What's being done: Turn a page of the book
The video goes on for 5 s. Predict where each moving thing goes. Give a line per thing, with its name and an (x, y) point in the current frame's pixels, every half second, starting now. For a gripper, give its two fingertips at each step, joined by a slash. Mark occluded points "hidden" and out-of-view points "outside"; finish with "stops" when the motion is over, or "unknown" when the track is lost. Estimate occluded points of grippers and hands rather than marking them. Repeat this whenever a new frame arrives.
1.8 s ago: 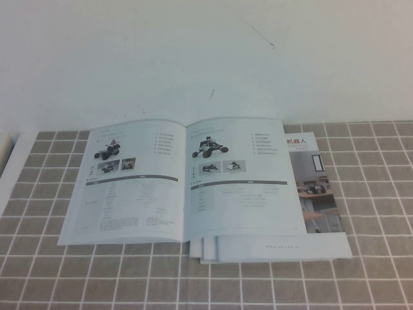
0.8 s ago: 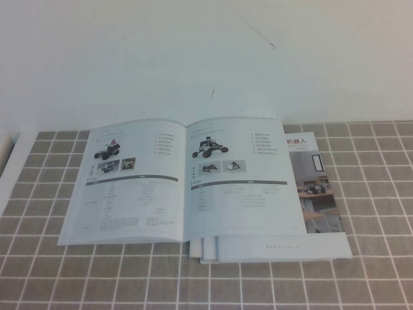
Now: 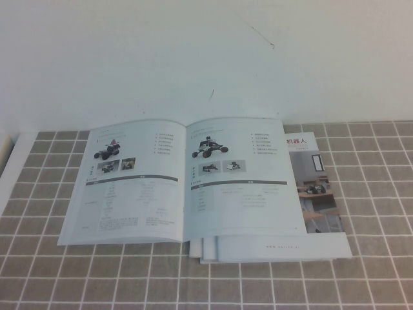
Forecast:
robot's left gripper: outside outside outside outside (45, 164)/(45, 164) (99, 215)/(99, 215) (107, 190)/(107, 190) (106, 196)/(106, 196) (111, 184)/(111, 184) (93, 196)/(93, 196) (96, 203)/(96, 203)
robot's right gripper: outside outside outside outside outside (409, 141)/(409, 141) (317, 143)/(317, 143) (410, 91)/(410, 91) outside (318, 150)/(318, 150) (274, 162)/(275, 162)

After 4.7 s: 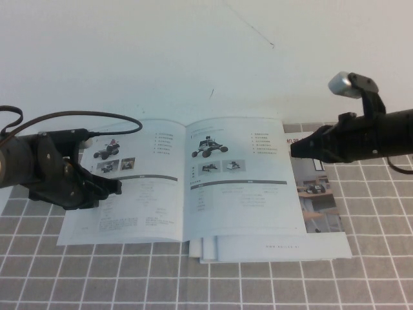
white printed book page: (240, 177) (240, 177) (240, 177) (240, 176) (240, 176) (234, 169) (224, 157) (215, 145) (210, 143) (206, 139) (206, 139)
robot's left gripper: (95, 200)/(95, 200) (96, 205)/(96, 205) (96, 204)/(96, 204) (105, 194)/(105, 194) (127, 188)/(127, 188) (129, 195)/(129, 195) (129, 195)/(129, 195) (137, 195)/(137, 195) (156, 143)/(156, 143) (228, 186)/(228, 186) (264, 179)/(264, 179)
robot's right gripper: (292, 151)/(292, 151) (283, 155)/(293, 153) (276, 161)/(294, 158) (273, 176)/(290, 175) (272, 175)/(289, 174) (265, 171)/(281, 174) (245, 156)/(257, 159) (225, 143)/(229, 147) (221, 139)/(225, 146) (218, 128)/(222, 134) (214, 130)/(218, 136)

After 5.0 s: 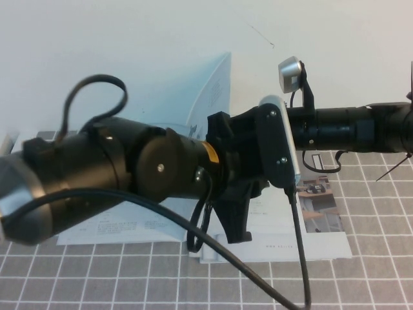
white printed book page: (206, 139) (205, 138) (195, 137) (176, 137) (146, 146) (126, 182) stops
robot's left gripper: (264, 179)/(264, 179) (254, 185)/(254, 185) (219, 174)/(219, 174) (197, 183)/(197, 183) (147, 184)/(147, 184) (124, 208)/(124, 208) (126, 228)/(126, 228) (103, 136)/(103, 136) (12, 63)/(12, 63) (9, 194)/(9, 194) (39, 240)/(39, 240)
robot's right gripper: (214, 130)/(218, 136) (213, 130)/(217, 137) (212, 106)/(215, 113) (227, 138)/(231, 136) (236, 187)/(236, 187) (237, 206)/(237, 206) (232, 197)/(232, 197) (244, 106)/(244, 106) (385, 36)/(385, 36) outside outside

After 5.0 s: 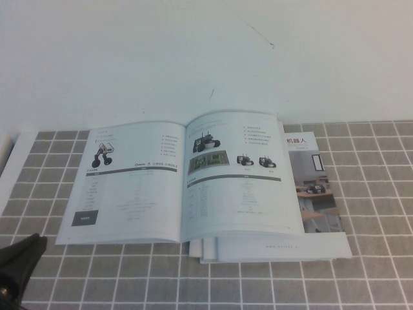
robot's left gripper: (39, 240)/(39, 240) (39, 236)/(39, 236) (36, 238)/(36, 238) outside outside outside outside stops

